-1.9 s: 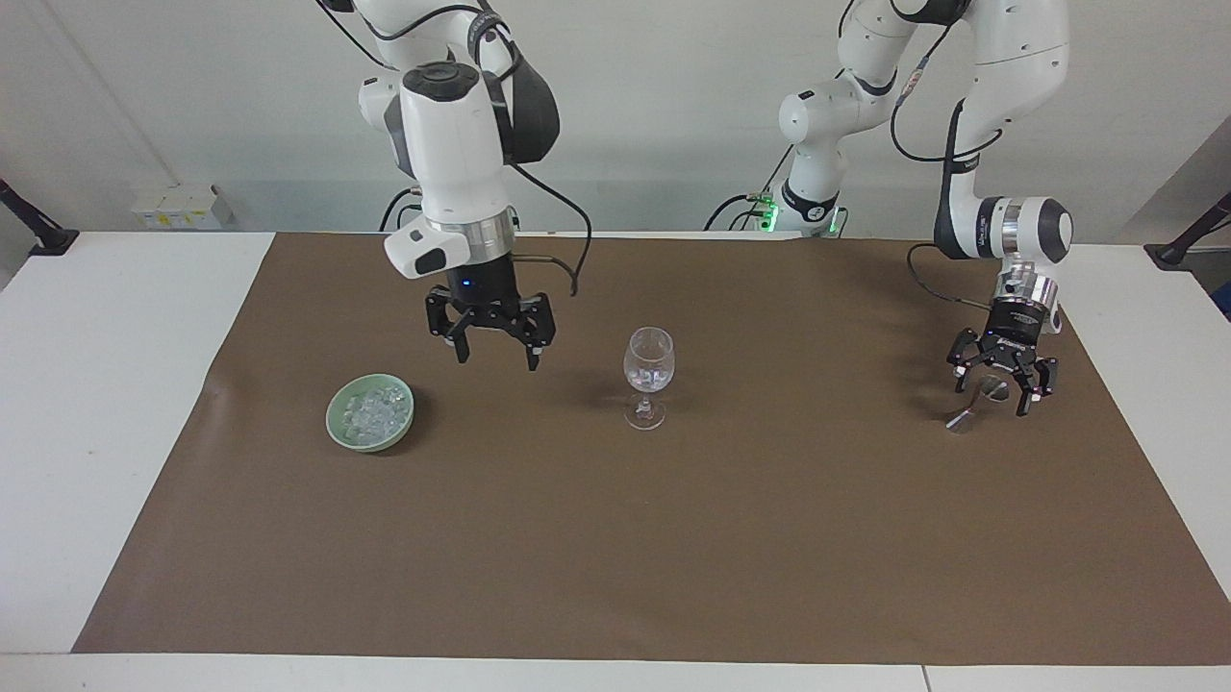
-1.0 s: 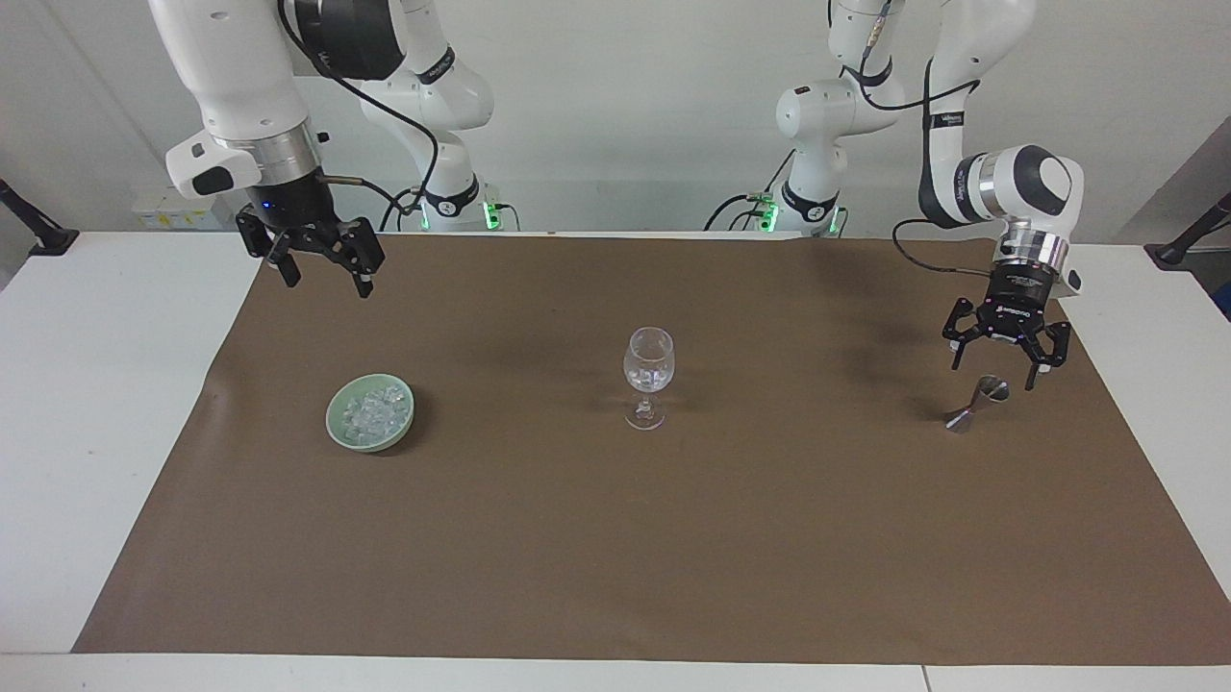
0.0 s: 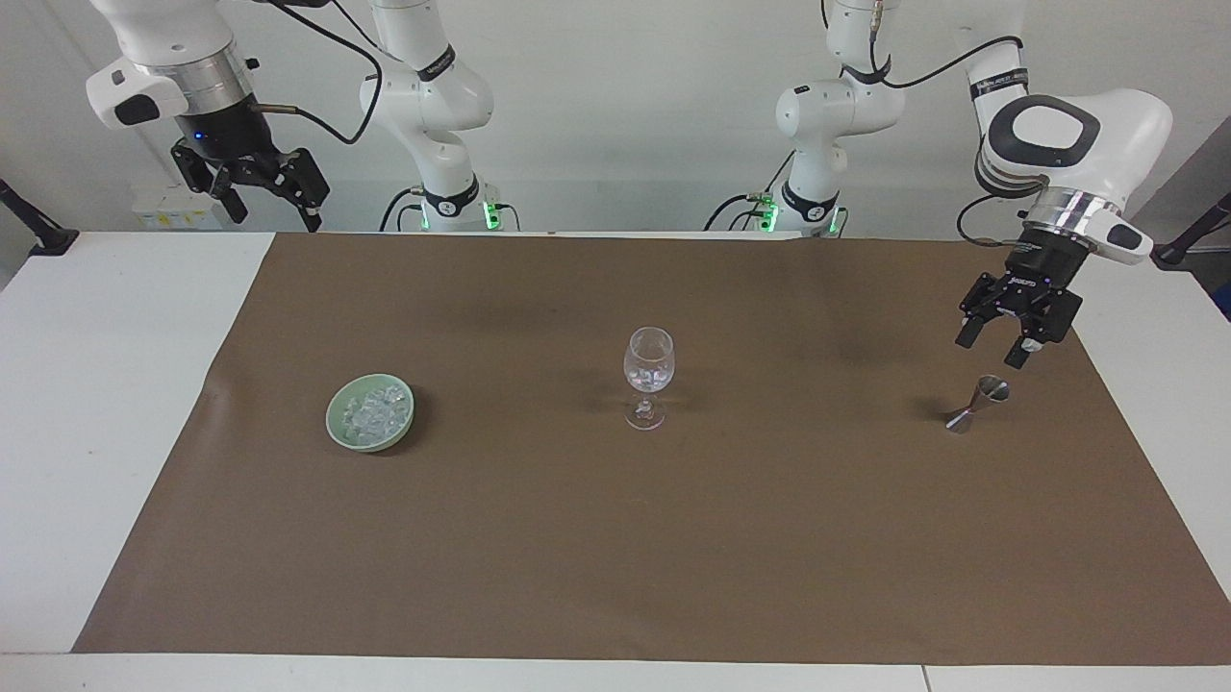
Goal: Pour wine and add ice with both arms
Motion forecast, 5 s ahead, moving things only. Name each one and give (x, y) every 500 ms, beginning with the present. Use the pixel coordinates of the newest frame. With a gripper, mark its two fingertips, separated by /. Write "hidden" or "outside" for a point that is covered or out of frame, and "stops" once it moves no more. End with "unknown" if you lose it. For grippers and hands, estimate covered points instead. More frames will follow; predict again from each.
robot's left gripper: (1012, 364)/(965, 346) (993, 350)/(974, 331) (991, 318)/(998, 296) (977, 281)/(1006, 257) (979, 269)/(1018, 249) (975, 272)/(1015, 252) (963, 281)/(1004, 261) (962, 280)/(1009, 264) (973, 276)/(1021, 261) stops
robot's right gripper: (243, 218)/(313, 227) (242, 220)/(311, 228) (244, 220)/(313, 229) (244, 221)/(313, 230) (246, 222)/(315, 230) (257, 222)/(326, 229) (267, 223)/(336, 229) stops

